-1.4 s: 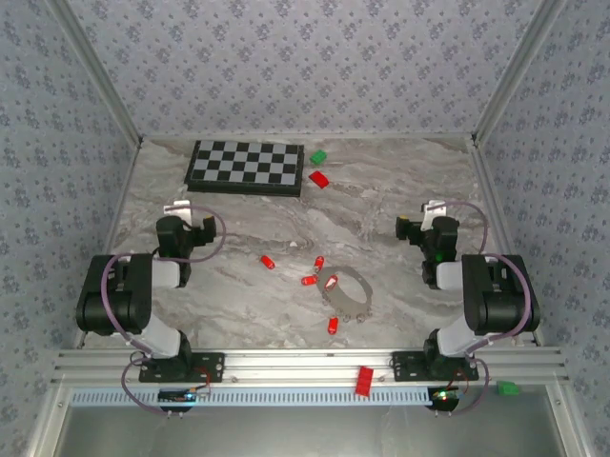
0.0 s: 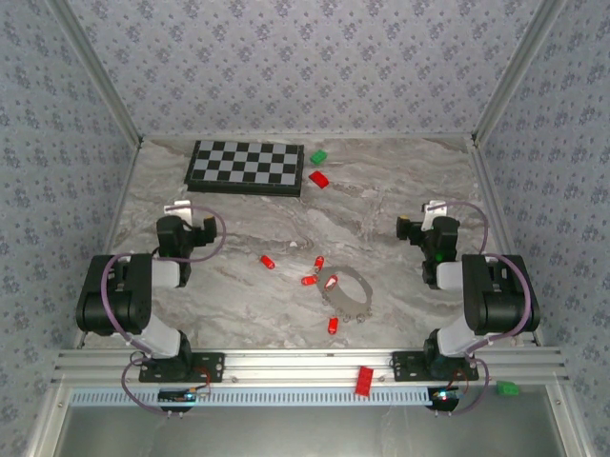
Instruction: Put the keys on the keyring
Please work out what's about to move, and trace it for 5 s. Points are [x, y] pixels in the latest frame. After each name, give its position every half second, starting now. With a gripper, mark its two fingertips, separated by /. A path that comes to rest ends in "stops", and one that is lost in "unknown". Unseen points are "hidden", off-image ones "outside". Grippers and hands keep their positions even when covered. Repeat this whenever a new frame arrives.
metal keyring plate with red-tagged keys: [342, 292] [342, 292] [342, 292] [342, 292] [342, 292] [342, 292] [342, 291] [339, 287] [334, 282] [330, 277] [332, 269]
robot's left gripper: [174, 221]/[206, 218] [129, 193]/[162, 173] [178, 228]/[206, 209] [215, 253]/[248, 245] [252, 265]/[279, 269] [303, 283]/[317, 291] [320, 294]/[329, 300] [315, 287]/[315, 287] [297, 271]/[298, 272] [308, 263]/[316, 267] [318, 287]/[329, 294]
robot's right gripper: [405, 217]/[437, 218] [424, 185]/[459, 195] [369, 196]/[398, 199] [352, 224]/[382, 223] [357, 226]/[388, 227] [367, 237]/[399, 239] [373, 245]/[405, 248] stops

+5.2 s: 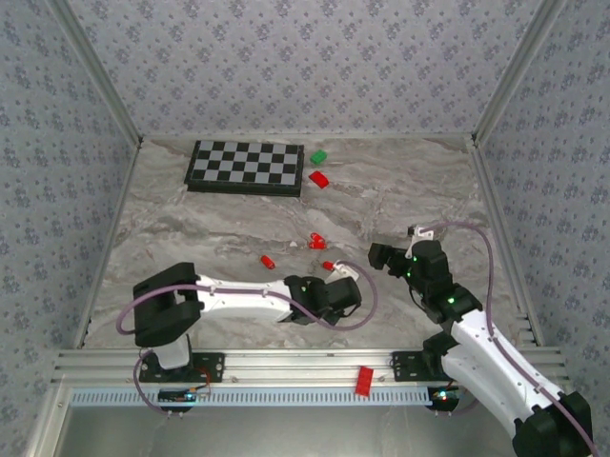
metal keyring plate with red-tagged keys: [334, 266] [334, 266] [333, 266] [332, 265] [329, 264] [314, 265] [299, 265] [296, 263] [305, 260] stops
robot's left gripper: [328, 292]/[338, 299] [333, 297]/[340, 302] [331, 298]/[334, 300] [328, 298]/[328, 298] [324, 277]/[324, 277] [301, 231]/[301, 231] [291, 222]/[291, 222] [295, 225]/[296, 225] [299, 228]/[299, 228] [302, 227]/[302, 227] [306, 223]/[306, 223]
robot's right gripper: [375, 246]/[406, 250] [378, 244]/[408, 250] [378, 244]/[409, 250] [379, 244]/[409, 250] [370, 244]/[398, 245] [347, 241]/[369, 229] [311, 248]/[325, 231] [300, 252]/[314, 235] [306, 240]/[313, 229] [302, 242]/[307, 233] [303, 240]/[305, 237]

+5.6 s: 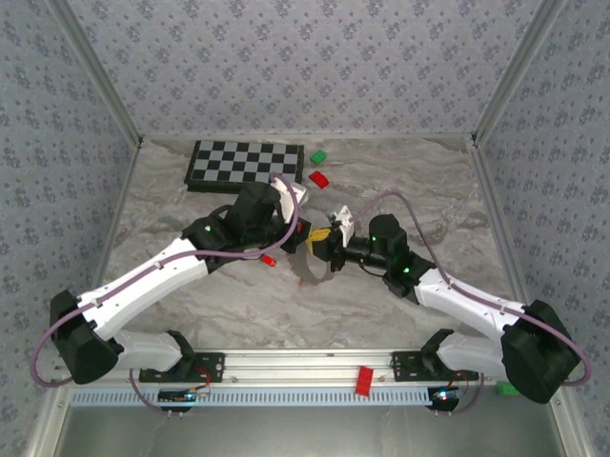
robot's left gripper: [308, 225]/[308, 225] [309, 226]/[309, 226] [313, 222]/[313, 222] [314, 227]/[314, 227] [315, 223]/[315, 223] [316, 225]/[321, 227] [293, 221]/[302, 224] [297, 237]/[305, 238] [308, 232]/[314, 231] stops

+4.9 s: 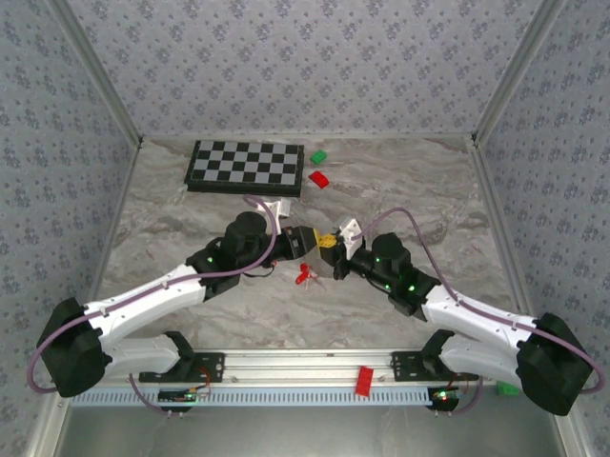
robot's left gripper: [312, 235]/[318, 233] [309, 236]/[314, 235] [310, 235]/[311, 235] [310, 235]/[312, 235] [311, 238]/[316, 236] [312, 238]/[312, 238] [314, 233]/[314, 233] [298, 232]/[306, 233] [275, 230]/[284, 230] [244, 240]/[255, 239] [234, 246]/[248, 245]
robot's right gripper: [317, 242]/[317, 242] [316, 245]/[316, 245] [317, 246]/[317, 245] [316, 246]/[316, 246] [317, 249]/[318, 249] [317, 250]/[317, 249] [315, 247]/[315, 247] [319, 242]/[319, 242] [315, 240]/[315, 240] [291, 275]/[295, 267] [301, 268]/[312, 256]

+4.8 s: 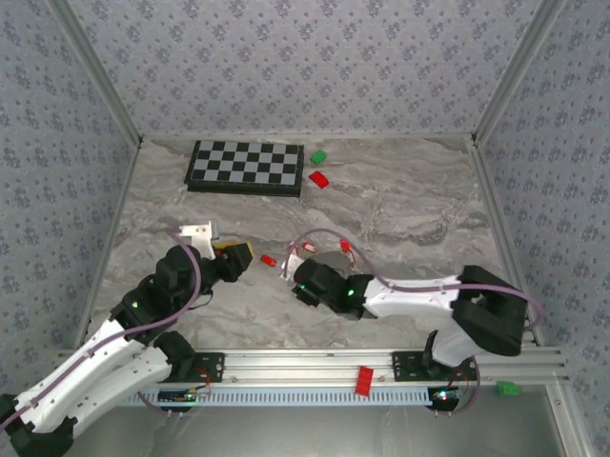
metal keyring plate with red-tagged keys: [322, 266] [318, 270] [319, 269] [319, 269] [319, 269] [322, 264] [308, 249] [337, 231] [316, 213] [323, 202] [326, 212]
robot's left gripper: [237, 245]/[249, 244] [234, 252]/[248, 251] [234, 254]/[248, 254] [233, 254]/[248, 254] [233, 254]/[248, 254] [233, 254]/[247, 254] [247, 243]/[261, 244] [274, 217]/[289, 220] [279, 209]/[294, 213] stops
robot's right gripper: [299, 281]/[307, 269] [302, 271]/[311, 261] [296, 285]/[300, 277] [296, 286]/[297, 283] [294, 287]/[295, 285] [297, 278]/[297, 278] [322, 228]/[322, 228] [332, 204]/[332, 204] [331, 181]/[331, 181] [330, 169]/[330, 169] [323, 188]/[323, 188]

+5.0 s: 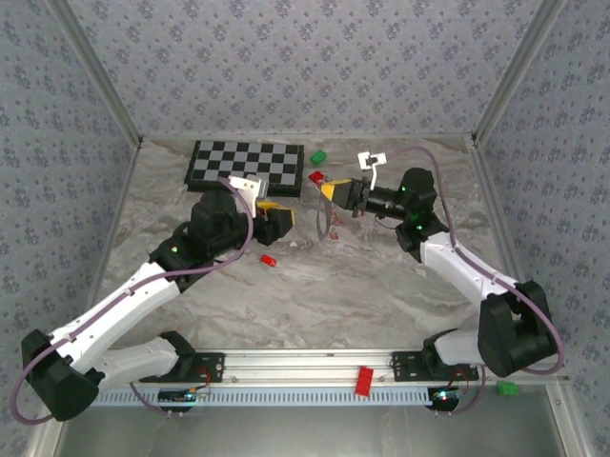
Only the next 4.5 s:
metal keyring plate with red-tagged keys: [326, 212] [304, 231] [315, 225] [318, 228] [320, 231] [321, 235] [315, 238] stops
robot's left gripper: [278, 206]/[292, 210] [296, 200]/[305, 205] [301, 194]/[308, 198] [308, 197]/[311, 199] [311, 199]/[311, 199] [309, 208]/[309, 208] stops
robot's right gripper: [323, 187]/[323, 187] [318, 198]/[318, 198] [316, 199]/[316, 199] [315, 203]/[315, 203] [315, 204]/[315, 204] [328, 209]/[329, 203] [316, 217]/[317, 213] [312, 214]/[314, 211] stops

